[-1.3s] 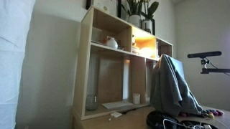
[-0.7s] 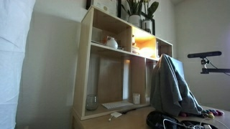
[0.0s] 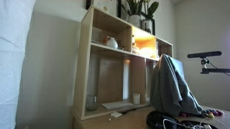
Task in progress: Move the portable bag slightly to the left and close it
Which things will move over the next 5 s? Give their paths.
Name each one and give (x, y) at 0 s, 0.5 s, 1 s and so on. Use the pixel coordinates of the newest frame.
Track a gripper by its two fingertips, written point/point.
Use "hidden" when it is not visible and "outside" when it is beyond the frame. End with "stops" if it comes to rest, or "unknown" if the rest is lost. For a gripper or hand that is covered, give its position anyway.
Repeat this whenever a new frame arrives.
gripper: outside outside (229, 50)/outside (203, 54)/(185, 40) (192, 66)/(169, 60) (193, 76)/(170, 73) (194, 78)/(170, 75) (193, 79)/(169, 76) (187, 88)/(164, 87) (181, 95)/(160, 96) (175, 100)/(155, 101)

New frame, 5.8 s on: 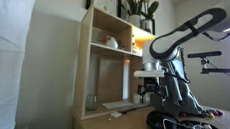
gripper: (161, 106)/(144, 103) (162, 110)/(145, 108) (162, 111)/(145, 109) (162, 112)/(145, 110) (165, 117)/(149, 116) (167, 121)/(150, 120) (160, 119)/(145, 117) (155, 116)/(140, 112) (156, 118)/(141, 115) (157, 122)/(142, 118) (156, 123)/(145, 121)

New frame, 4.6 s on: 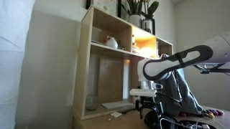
gripper: (157, 122)/(142, 119) (155, 123)/(146, 121) (149, 120)/(148, 120) (147, 115)/(147, 115) (147, 111)/(147, 111) (146, 112)/(145, 112) (144, 112)/(143, 112) (144, 113)/(143, 112) (146, 115)/(145, 114) stops

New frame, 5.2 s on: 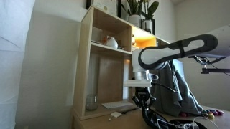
black portable bag with white cables: (171, 122) (167, 122) (163, 121) (159, 120) (158, 120) (157, 120) (157, 120) (157, 120) (158, 120) (160, 122) (161, 123)
gripper: (145, 116)/(144, 115) (142, 115)/(141, 115) (138, 113)/(137, 113) (135, 110)/(134, 109) (133, 107)/(132, 106) (133, 107)/(132, 106) (133, 107)/(132, 107) (135, 107)/(134, 107) (136, 104)/(135, 104) (138, 114)/(137, 114) (138, 115)/(137, 115)

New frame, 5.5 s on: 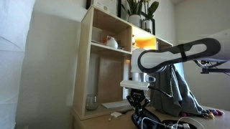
gripper: (138, 115)/(137, 115) (138, 114)/(137, 114) (138, 114)/(137, 114) (137, 114)/(136, 114) (137, 114)/(136, 114) (137, 115)/(137, 114) (136, 118)/(135, 118) (133, 123)/(132, 123) (132, 126)/(132, 126) stops

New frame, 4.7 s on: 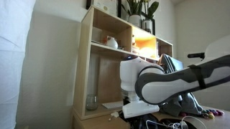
black portable bag with white cables: (161, 125) (158, 125) (152, 124) (150, 124) (150, 124) (150, 125) (149, 126) (149, 126) (149, 126) (146, 125) (139, 123)
gripper: (132, 126)/(132, 126) (129, 126)/(128, 126) (123, 123)/(122, 123) (121, 120)/(120, 121) (121, 120)/(120, 121) (121, 127)/(120, 127) outside outside outside (118, 128)/(117, 128) (113, 118)/(112, 118)

